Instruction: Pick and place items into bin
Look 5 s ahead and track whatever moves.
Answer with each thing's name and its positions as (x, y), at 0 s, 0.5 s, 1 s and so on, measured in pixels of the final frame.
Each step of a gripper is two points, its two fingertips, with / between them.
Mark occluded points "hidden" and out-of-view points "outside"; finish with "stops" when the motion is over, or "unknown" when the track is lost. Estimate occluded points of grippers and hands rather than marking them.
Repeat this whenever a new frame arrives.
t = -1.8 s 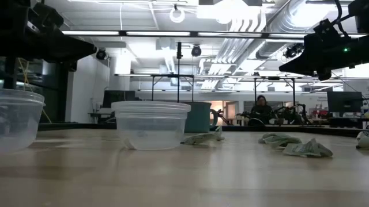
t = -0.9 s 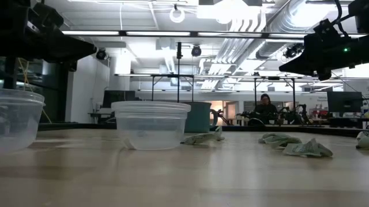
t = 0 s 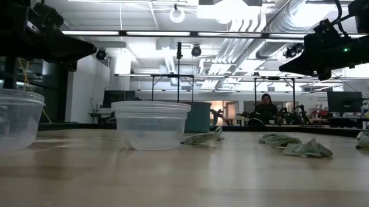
robot's right gripper: (279, 69)/(279, 70) (279, 69)/(279, 70) (279, 69)/(279, 69) (279, 68)/(279, 69) (276, 64)/(277, 65) (253, 45)/(256, 49) (261, 38)/(261, 44) (315, 49)/(309, 62) (336, 83)/(326, 87) (364, 111)/(345, 111) outside/(360, 132)

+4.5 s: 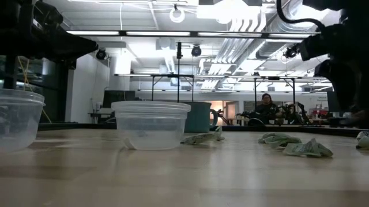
crumpled paper wrapper: (366, 137) (364, 137) (363, 138) (342, 135) (263, 92) (193, 63) (156, 74) (164, 124) (168, 136) stops
robot's right gripper: (364, 111)/(345, 111) outside/(360, 132) outside (348, 141)/(347, 141) (271, 111)/(270, 111) (189, 71)/(189, 71) (150, 87)/(150, 87) (154, 91)/(155, 94) (212, 116)/(220, 116) (212, 121)/(221, 121) (213, 133)/(222, 133)

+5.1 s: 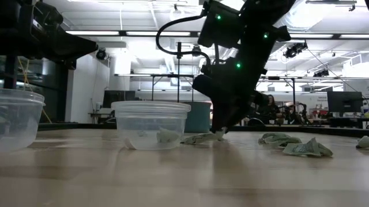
crumpled paper wrapper: (219, 135) (224, 137) (230, 139) (230, 139) (235, 139) (234, 139) (182, 87) (152, 97) (148, 128) stops
robot's right gripper: (214, 133)/(222, 133) (214, 128)/(214, 128) (212, 119)/(216, 121) (228, 132)/(233, 128) (229, 146)/(233, 143) (232, 144)/(232, 144) (161, 65)/(161, 65) (149, 77)/(152, 81) (199, 97)/(204, 101) (199, 141)/(203, 137) (198, 142)/(200, 141)

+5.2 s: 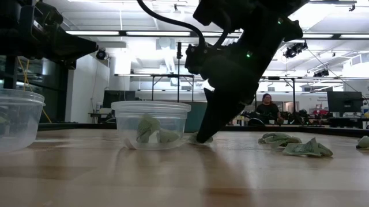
crumpled paper wrapper: (199, 139) (181, 136) (162, 134) (155, 133) stops
crumpled paper wrapper: (284, 142) (284, 142) (284, 142) (284, 142) (284, 142) (275, 136) (234, 107) (192, 77) (153, 96) (141, 131) (141, 131)
crumpled paper wrapper: (274, 138) (274, 138) (274, 138) (274, 138) (274, 138) (274, 138) (274, 138) (274, 138) (274, 138) (274, 138) (237, 109)
robot's right gripper: (198, 141)/(199, 141) (177, 80)/(177, 80) (160, 82)/(162, 86) (271, 114)/(260, 115) (288, 133)/(278, 130) (289, 148)/(279, 144) (281, 145)/(280, 145) (185, 75)/(185, 75) (153, 79)/(153, 80) (248, 110)/(245, 110) (278, 146)/(275, 138)

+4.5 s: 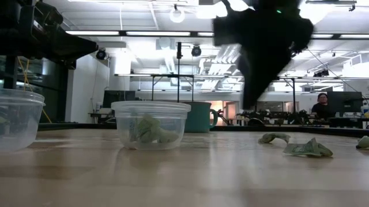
crumpled paper wrapper: (274, 138) (237, 109) (200, 81) (169, 63) (161, 89) (153, 114) (148, 129) stops
crumpled paper wrapper: (308, 148) (308, 148) (308, 148) (308, 148) (308, 148) (308, 148) (308, 148) (308, 148) (308, 148) (243, 106) (143, 52)
robot's right gripper: (248, 110)/(245, 110) (278, 146)/(275, 138) (254, 140)/(254, 140) (159, 67)/(159, 67) (166, 90)/(167, 93) (330, 122)/(316, 120) (313, 114)/(292, 118) (318, 141)/(296, 140) (316, 154)/(301, 152) (260, 127)/(259, 127) (134, 45)/(134, 45)

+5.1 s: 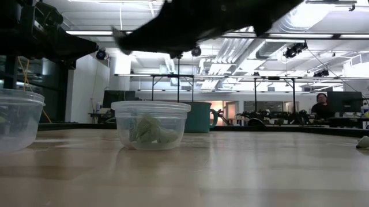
robot's right gripper: (119, 43)/(119, 43) (31, 45)/(32, 45) (2, 46)/(9, 51) (79, 63)/(87, 72) (144, 51)/(145, 54) (185, 59)/(186, 60) (261, 60)/(257, 67) (266, 33)/(257, 43) (315, 49)/(289, 74) (283, 60)/(271, 67) (279, 70)/(271, 72)

